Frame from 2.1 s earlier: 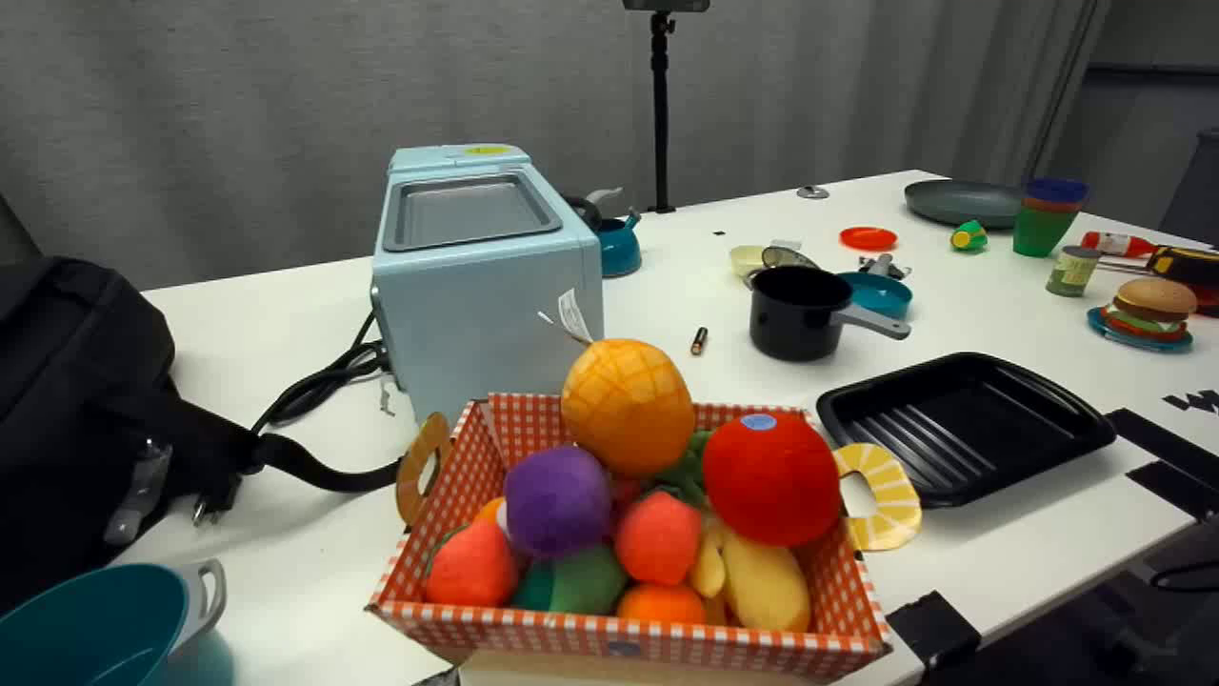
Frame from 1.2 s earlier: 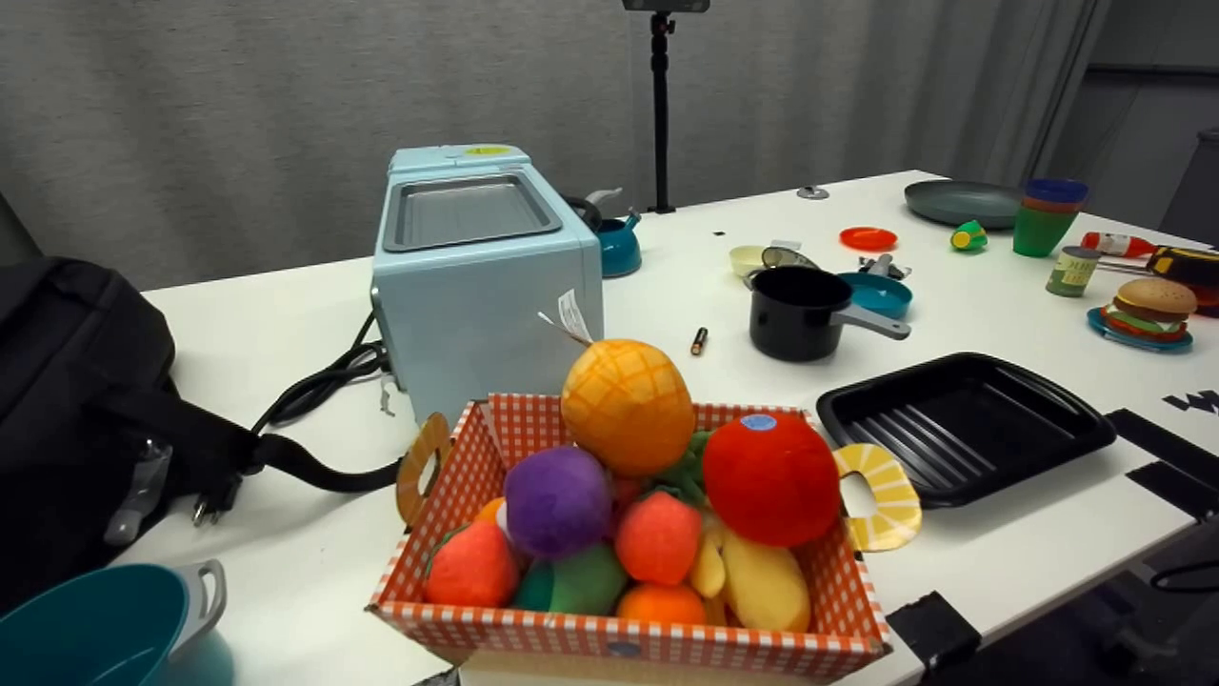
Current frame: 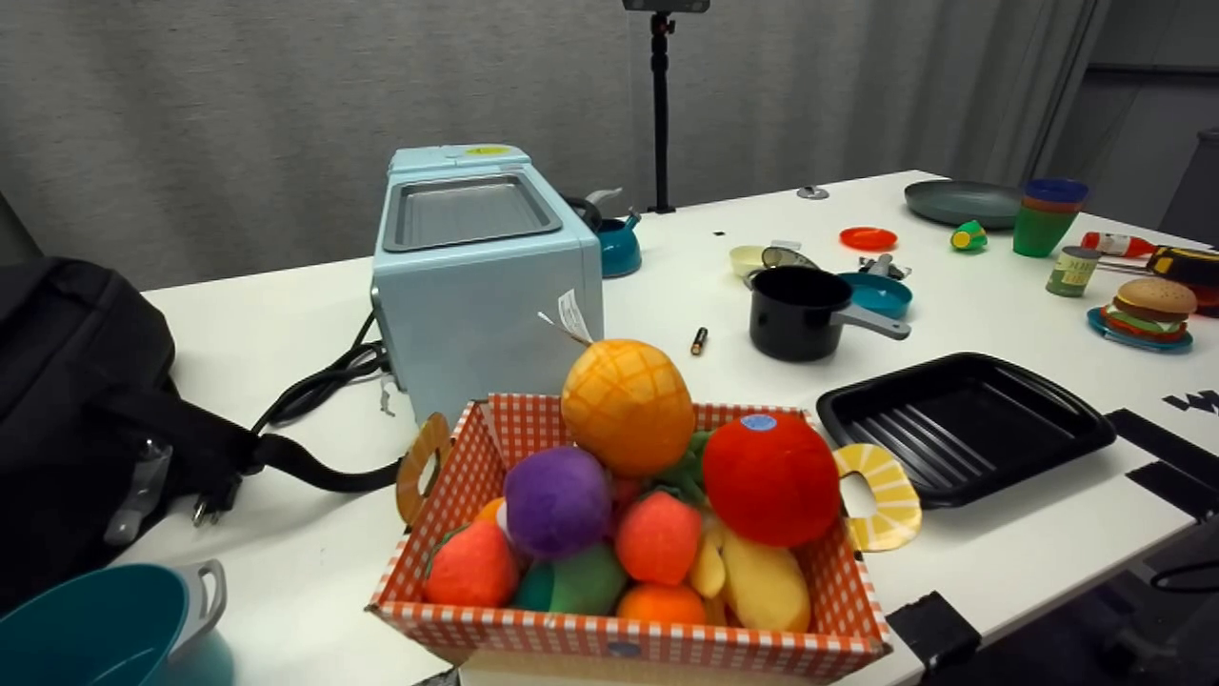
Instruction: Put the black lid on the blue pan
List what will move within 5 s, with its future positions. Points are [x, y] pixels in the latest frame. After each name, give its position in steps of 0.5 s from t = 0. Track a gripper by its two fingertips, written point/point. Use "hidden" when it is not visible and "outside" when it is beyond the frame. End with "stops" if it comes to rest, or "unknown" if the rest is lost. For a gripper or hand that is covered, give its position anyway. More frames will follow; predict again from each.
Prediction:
gripper: outside outside outside outside outside [1123, 2]/[1019, 7] [1052, 13]/[956, 17] [1027, 35]/[932, 36] [931, 122]/[854, 111] [896, 158]/[827, 145] [893, 174]/[824, 161]

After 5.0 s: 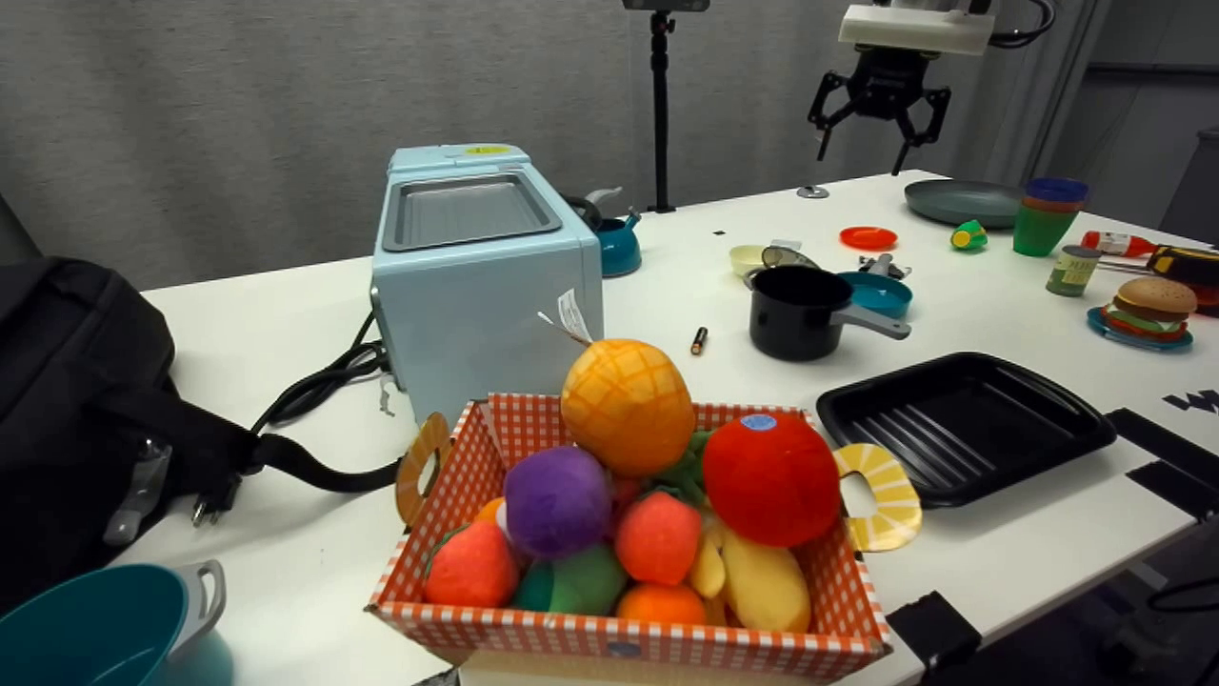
pale yellow bowl: [752, 261] [752, 261] [752, 261] [752, 261] [744, 256] [734, 254] [727, 256] stops
gripper: [893, 174]/[824, 161] [879, 232]/[814, 222] [863, 241]/[800, 234] [857, 251]/[796, 245] [845, 268]/[787, 263] [827, 276]/[798, 273] [816, 272]/[815, 272] [828, 273]/[806, 271] [833, 282]/[800, 278] [816, 270]/[808, 269] [812, 230]/[804, 229]

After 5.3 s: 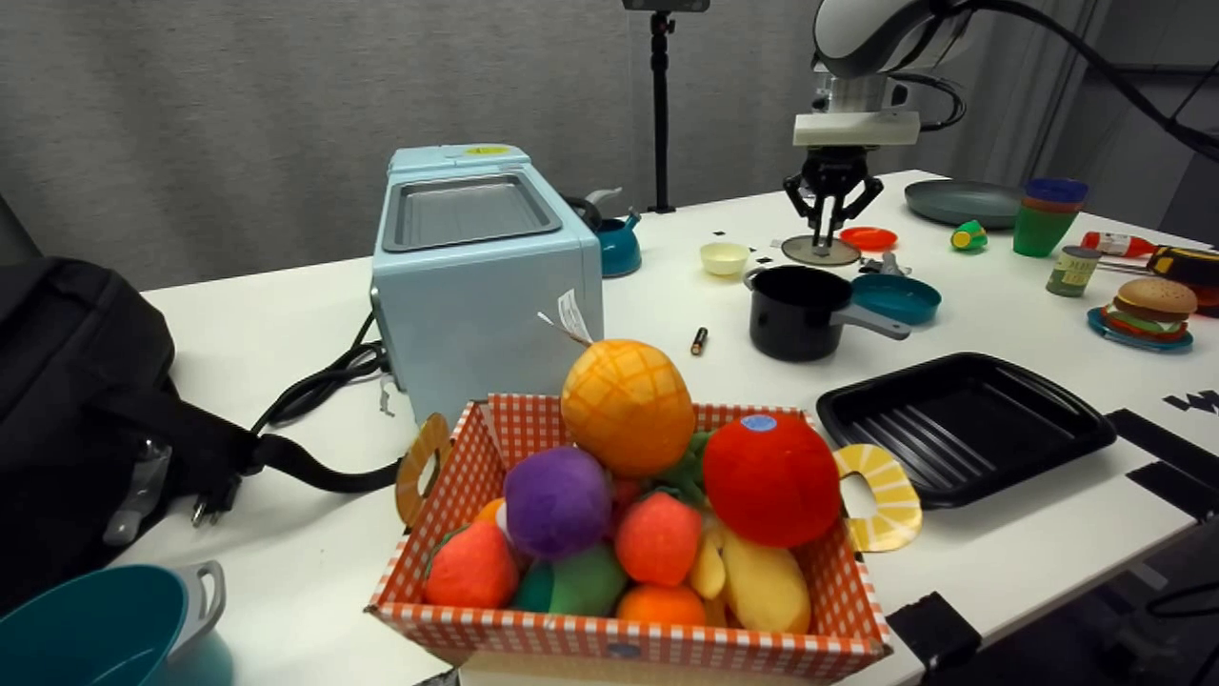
black-rimmed transparent lid: [821, 250] [848, 264] [874, 278] [908, 276] [905, 272] [897, 271] [896, 284] stops
gripper: [828, 245]/[819, 245] [849, 264]/[839, 264] [881, 276]/[872, 276] [916, 272]/[906, 272] [913, 266]/[903, 266] [906, 267]/[894, 267] [927, 273]/[874, 273] [933, 258]/[863, 258] [959, 223]/[884, 225] [1016, 191]/[935, 194] [1029, 189]/[947, 191]

